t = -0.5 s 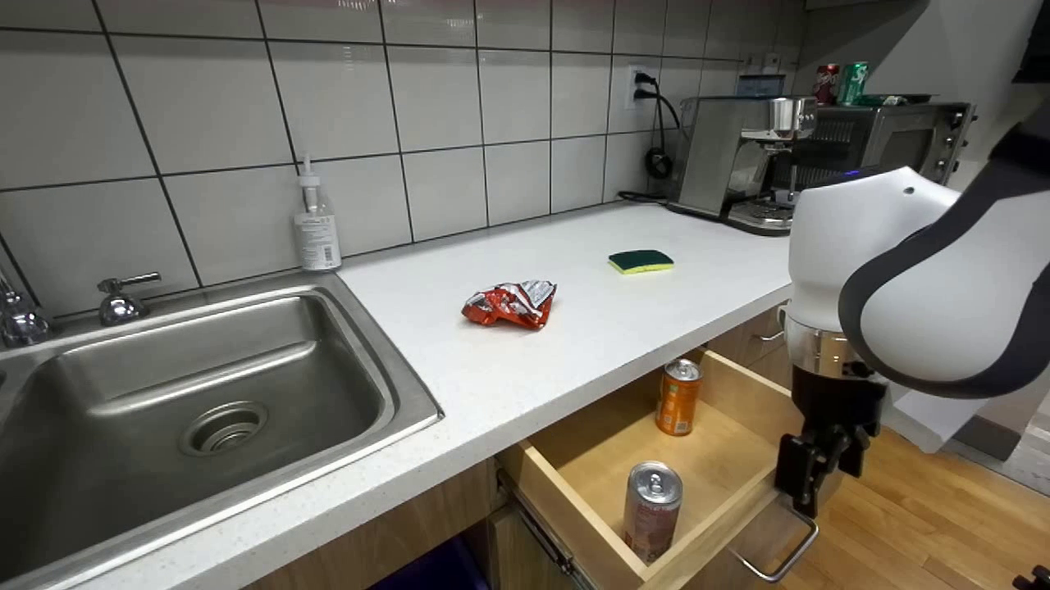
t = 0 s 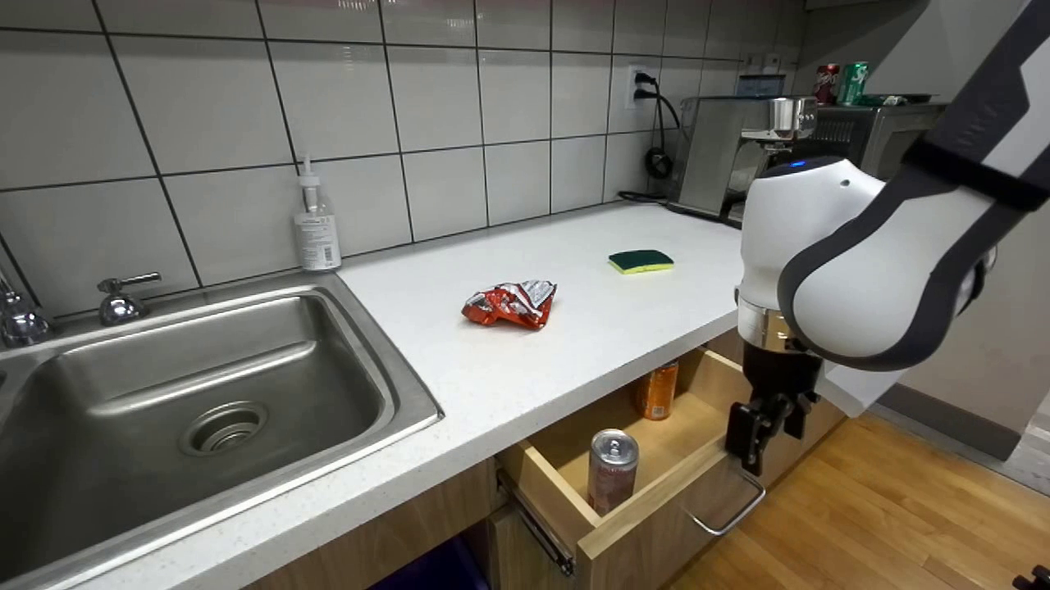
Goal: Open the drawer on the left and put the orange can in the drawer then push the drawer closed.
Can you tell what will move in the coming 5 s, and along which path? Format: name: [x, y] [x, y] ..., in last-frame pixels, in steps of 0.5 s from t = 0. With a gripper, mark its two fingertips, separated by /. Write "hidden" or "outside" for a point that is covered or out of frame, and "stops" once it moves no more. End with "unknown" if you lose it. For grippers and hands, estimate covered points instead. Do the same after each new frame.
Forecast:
wooden drawer with metal handle: [650, 462] [641, 459] [632, 456] [623, 452] [615, 445] [608, 439] stops
pinkish-brown can: [612, 472] [601, 463] [590, 454] [579, 447] [571, 442] [564, 439] stops
gripper: [790, 435]/[754, 473] [762, 416]/[727, 451] [755, 411]/[720, 446] [746, 400]/[711, 434] [733, 387]/[698, 418] [721, 372]/[686, 401] [718, 367]/[682, 397] [718, 366]/[682, 395] [713, 341]/[674, 367] [734, 337]/[690, 360] [749, 311]/[704, 333]

